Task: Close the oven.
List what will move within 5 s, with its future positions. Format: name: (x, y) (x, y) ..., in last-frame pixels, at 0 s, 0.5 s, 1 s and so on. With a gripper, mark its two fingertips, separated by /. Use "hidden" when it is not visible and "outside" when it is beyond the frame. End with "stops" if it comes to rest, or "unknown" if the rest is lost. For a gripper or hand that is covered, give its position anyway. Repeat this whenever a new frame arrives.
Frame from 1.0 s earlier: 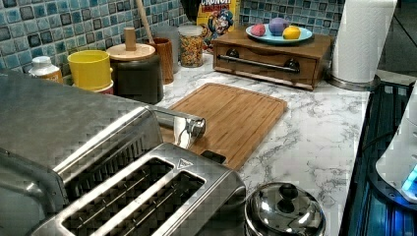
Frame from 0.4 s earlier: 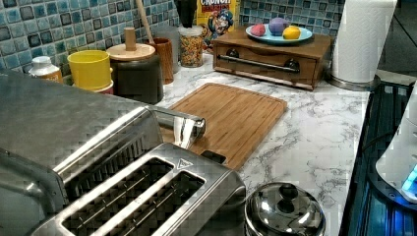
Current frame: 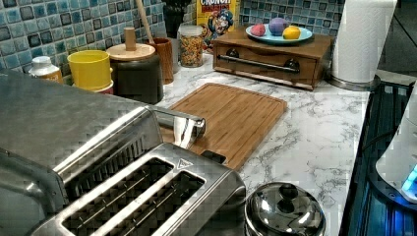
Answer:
black robot gripper: (169, 37)/(175, 38) (163, 50)/(169, 51) (157, 63)/(163, 64) (154, 76)/(159, 78) (160, 90)/(165, 91) (166, 103)/(171, 105) (168, 112)/(173, 114) (164, 113)/(170, 115) (160, 115)/(166, 117) (160, 115)/(166, 117) (160, 109)/(165, 111)

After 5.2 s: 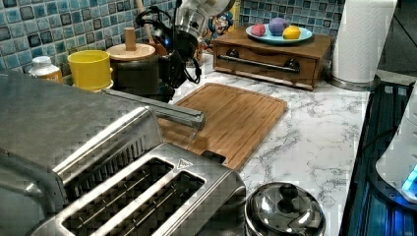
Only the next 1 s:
glass oven door with metal handle: (137, 134) (132, 122) (117, 115)
black robot gripper: (160, 106)/(165, 108) (145, 85)/(151, 87) (113, 82)/(120, 84)

